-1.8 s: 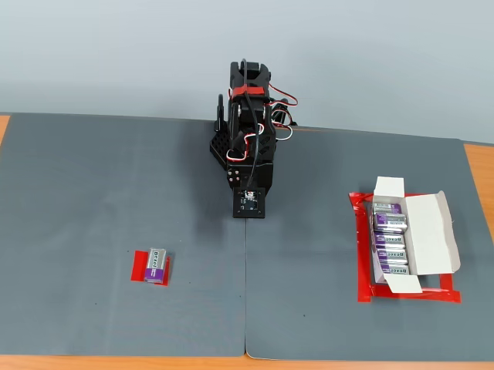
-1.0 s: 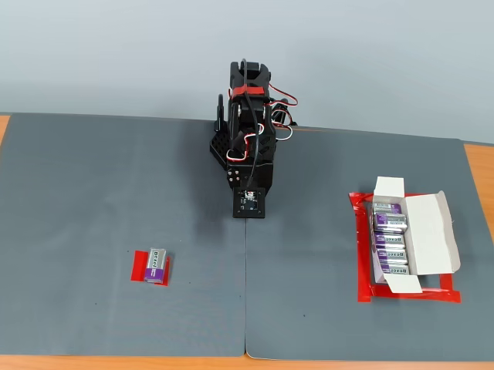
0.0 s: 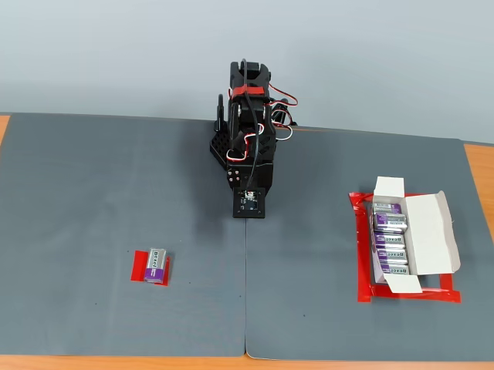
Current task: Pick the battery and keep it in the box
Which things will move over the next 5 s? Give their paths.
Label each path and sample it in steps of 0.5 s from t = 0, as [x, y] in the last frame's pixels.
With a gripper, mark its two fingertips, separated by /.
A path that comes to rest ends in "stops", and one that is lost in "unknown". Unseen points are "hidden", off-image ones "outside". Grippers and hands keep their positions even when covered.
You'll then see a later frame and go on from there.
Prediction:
black robot gripper: [245, 213]/[251, 213] [245, 213]/[251, 213] [247, 213]/[253, 214] [222, 214]/[228, 215] [180, 222]/[187, 224] [151, 240]/[163, 242] [140, 253]/[164, 257] [137, 259]/[173, 263] [147, 262]/[181, 266] [142, 259]/[175, 264] [140, 259]/[172, 265]

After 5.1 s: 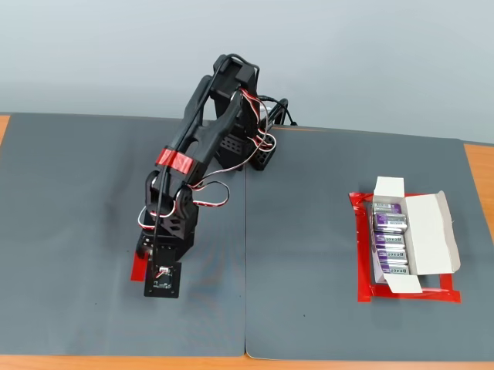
purple and silver 9V battery: hidden hidden hidden hidden hidden [243, 242] [307, 236] [371, 230] [413, 228] [420, 232] [418, 233]
black robot gripper: [140, 259]/[172, 265] [144, 262]/[168, 266] [144, 262]/[167, 265] [147, 256]/[170, 260] [172, 246]/[198, 249] [226, 242]/[254, 241] [290, 239]/[312, 232] [354, 236]/[369, 223] [396, 237]/[405, 220] [407, 244]/[410, 225] [405, 246]/[409, 227]

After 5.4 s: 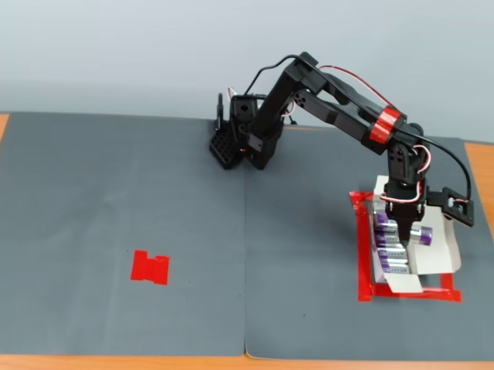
purple and silver 9V battery: [416, 234] [410, 246] [405, 245] stops
black robot gripper: [404, 247]/[408, 228] [401, 248]/[405, 227] [400, 247]/[404, 227] [408, 226]/[411, 212] [355, 210]/[360, 203] [289, 199]/[295, 198] [245, 200]/[251, 201] [241, 227]/[247, 228] [248, 229]/[254, 230] [248, 219]/[254, 219] [248, 217]/[254, 217]

